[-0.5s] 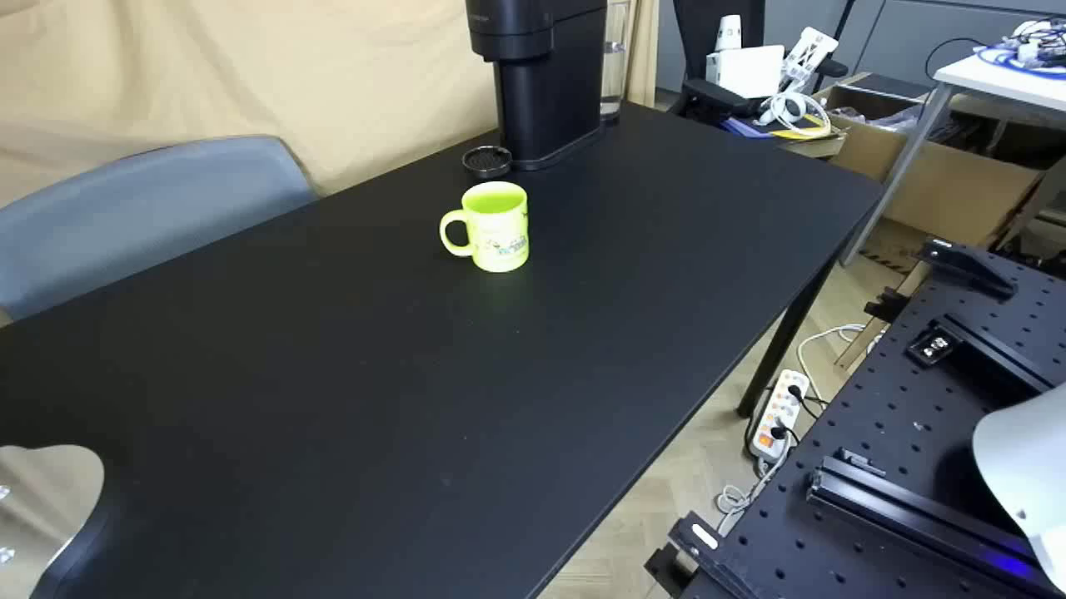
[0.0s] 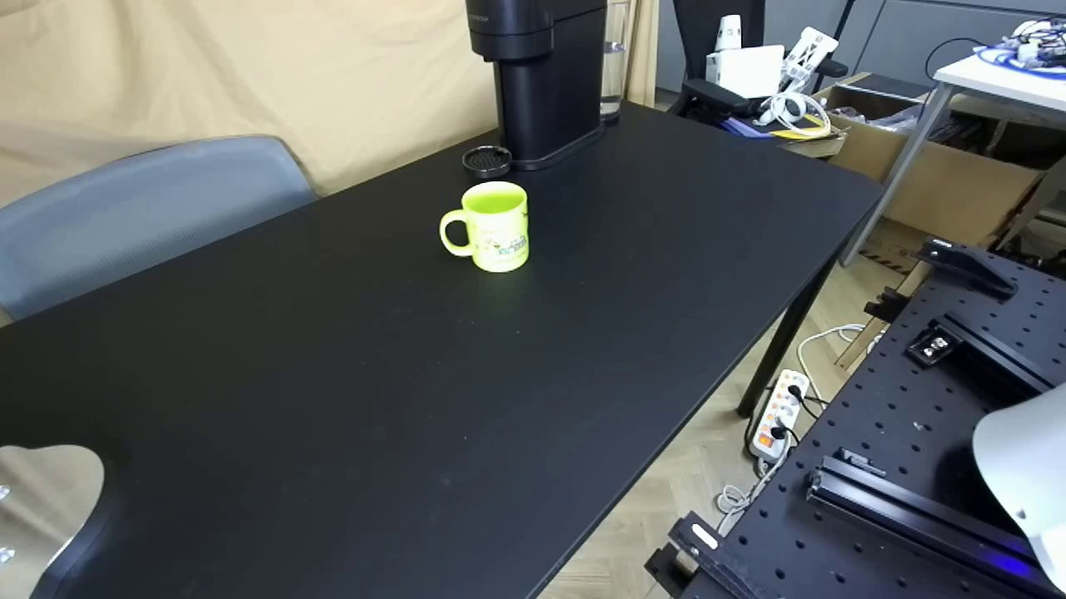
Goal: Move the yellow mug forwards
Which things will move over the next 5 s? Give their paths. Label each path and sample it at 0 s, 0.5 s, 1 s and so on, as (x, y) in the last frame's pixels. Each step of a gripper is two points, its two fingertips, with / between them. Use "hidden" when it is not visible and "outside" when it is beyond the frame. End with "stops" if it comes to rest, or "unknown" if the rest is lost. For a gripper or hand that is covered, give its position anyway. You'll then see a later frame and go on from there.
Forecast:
yellow mug: (493, 226) (493, 226) (493, 226) (493, 226) (493, 226) (493, 226) (493, 226) (494, 225) (495, 222) (496, 220) (526, 231)
robot gripper: outside outside (606, 75)/(645, 55) (551, 114)/(589, 94) (502, 153)/(539, 132) (490, 191)/(520, 165) (484, 209)/(505, 184) (489, 208)/(504, 188) (498, 201)/(507, 188) (506, 194)/(511, 188) (539, 204)/(543, 199)

